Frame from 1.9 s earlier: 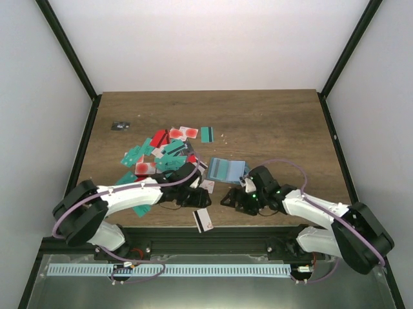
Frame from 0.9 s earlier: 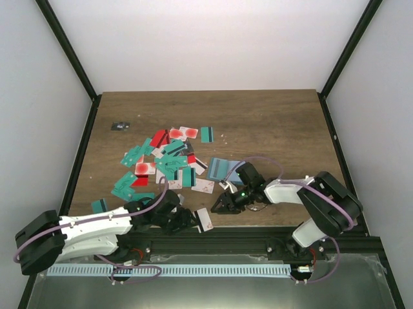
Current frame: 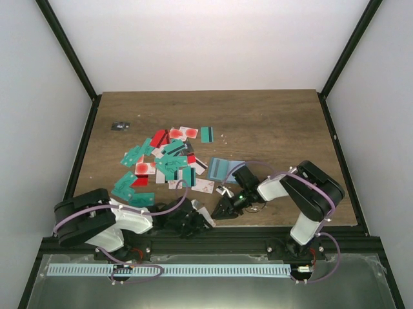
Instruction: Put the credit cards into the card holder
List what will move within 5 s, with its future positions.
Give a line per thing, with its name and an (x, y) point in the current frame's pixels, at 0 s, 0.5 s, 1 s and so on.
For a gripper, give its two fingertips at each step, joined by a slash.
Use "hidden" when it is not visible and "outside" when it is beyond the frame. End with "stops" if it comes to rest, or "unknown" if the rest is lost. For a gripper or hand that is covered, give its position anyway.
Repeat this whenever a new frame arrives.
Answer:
white card with black stripe: (205, 218) (207, 215) (202, 209) (197, 204) (194, 195) (203, 183) (211, 184) (217, 185) (220, 177) (220, 167) (218, 164)
robot's left gripper: (206, 232)/(213, 229) (209, 229)/(209, 228) (205, 219)/(205, 219) (202, 217)/(202, 217) (197, 210)/(197, 210) (208, 196)/(208, 196) (214, 200)/(214, 200) (216, 201)/(216, 201) (203, 174)/(209, 176) (204, 164)/(207, 165) (210, 166)/(211, 166)
robot's right gripper: (212, 218)/(215, 219) (212, 218)/(215, 219) (212, 216)/(215, 216) (210, 205)/(214, 205) (212, 196)/(217, 196) (218, 184)/(227, 185) (221, 190)/(229, 193) (219, 187)/(220, 188) (223, 180)/(223, 180) (223, 169)/(223, 169) (221, 166)/(221, 166)

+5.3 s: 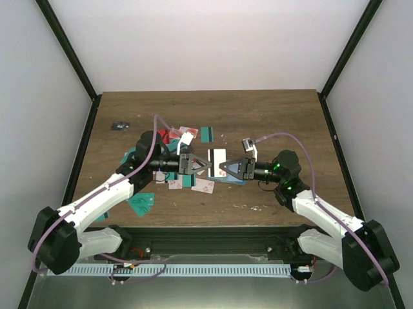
white card with black stripe: (217, 163) (217, 161) (222, 163) (227, 162) (223, 163) (223, 165) (224, 166) (225, 167) (225, 169) stops
robot's left gripper: (212, 165)/(212, 165) (213, 163)/(213, 163) (217, 164)/(217, 164) (224, 163)/(224, 163) (220, 161)/(220, 161) (220, 163)/(220, 163) (221, 164)/(221, 164) (222, 166)/(222, 166) (221, 169)/(221, 169) stops
robot's right gripper: (220, 166)/(220, 166) (229, 161)/(235, 164) (241, 172)/(252, 179) (244, 170)/(251, 175) (240, 171)/(245, 174) (241, 175)/(244, 176) stops

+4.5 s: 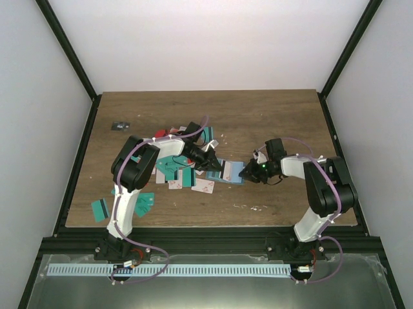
white card with black stripe: (225, 170) (227, 171) (229, 172) (230, 171) (231, 171) (233, 171) (235, 172) (236, 172) (236, 172) (234, 171) (231, 171)
robot's left gripper: (222, 170)/(222, 170) (223, 169)/(223, 169) (224, 171)/(224, 171) (225, 171)/(225, 171) (226, 170)/(226, 170) (228, 170)/(228, 170) (230, 172)/(230, 172) (230, 172)/(230, 172) (230, 172)/(230, 172) (228, 172)/(231, 171) (218, 168)/(223, 167)
robot's right gripper: (239, 175)/(241, 176) (239, 175)/(241, 176) (238, 174)/(242, 176) (243, 178)/(244, 178) (243, 180)/(244, 180) (242, 180)/(242, 180) (241, 178)/(245, 180) (247, 181)/(249, 181) (245, 180)/(245, 180) (247, 178)/(247, 178) (245, 168)/(249, 170)

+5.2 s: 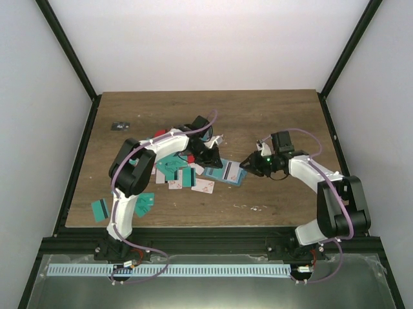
white card with black stripe: (231, 171) (231, 171) (231, 171) (231, 171) (232, 172) hidden (219, 169) stops
robot's left gripper: (220, 167)/(221, 166) (223, 169)/(223, 169) (223, 171)/(223, 171) (223, 171)/(223, 171) (226, 172)/(226, 172) (224, 167)/(224, 167) (189, 150)/(191, 150) (200, 159)/(202, 158) (204, 168)/(206, 168) stops
robot's right gripper: (240, 165)/(244, 168) (235, 168)/(239, 171) (235, 173)/(239, 176) (234, 172)/(238, 175) (231, 168)/(235, 172) (230, 167)/(234, 171) (200, 148)/(204, 151) (229, 166)/(235, 169) (230, 173)/(238, 177) (230, 174)/(239, 178) (229, 176)/(237, 180)

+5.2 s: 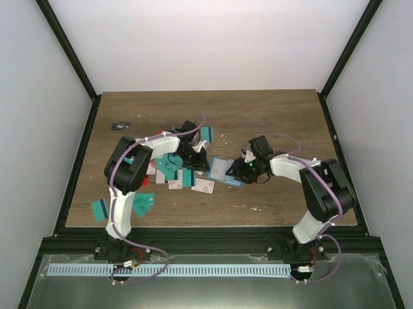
blue card holder: (226, 172) (230, 169) stops
robot's left gripper: (207, 170)/(209, 170) (211, 174)/(213, 174) (214, 177)/(215, 177) (214, 177)/(215, 177) (214, 177)/(215, 177) (215, 176)/(216, 176) (216, 176)/(218, 176) (217, 176)/(218, 176) (217, 176)/(218, 176) (215, 175)/(216, 175) (189, 162)/(197, 162)
robot's right gripper: (226, 174)/(234, 178) (217, 168)/(224, 172) (210, 165)/(216, 169) (236, 150)/(244, 154) (239, 161)/(248, 164) (239, 166)/(248, 169) (231, 167)/(241, 168) (233, 162)/(245, 162) (228, 163)/(239, 163) (216, 162)/(227, 162) (213, 158)/(223, 158)

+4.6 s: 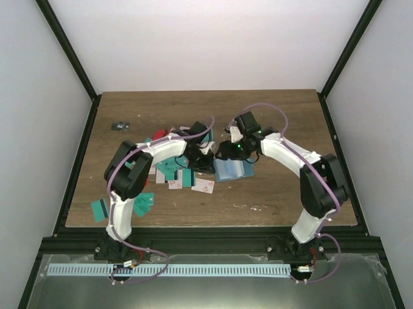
white card with floral print: (203, 186) (203, 186) (203, 186) (202, 190) (206, 204) (209, 217) (210, 224) (210, 224) (210, 225) (210, 224) (221, 201)
teal card with black stripe: (189, 177) (189, 177) (189, 177) (193, 177) (198, 178) stops
robot's left gripper: (212, 172)/(214, 172) (179, 165)/(188, 165) (180, 174)/(187, 173) (188, 179)/(195, 179) (202, 192)/(209, 192) (205, 212)/(212, 212) (200, 213)/(207, 213) (199, 213)/(206, 213) (203, 215)/(209, 215) (204, 217)/(210, 217) (203, 188)/(212, 187)
robot's right gripper: (216, 157)/(227, 157) (209, 161)/(218, 163) (195, 174)/(204, 177) (196, 178)/(205, 182) (205, 197)/(214, 200) (210, 215)/(219, 219) (221, 219)/(231, 223) (221, 230)/(231, 236) (216, 228)/(223, 233) (215, 228)/(215, 228) (222, 209)/(222, 209)

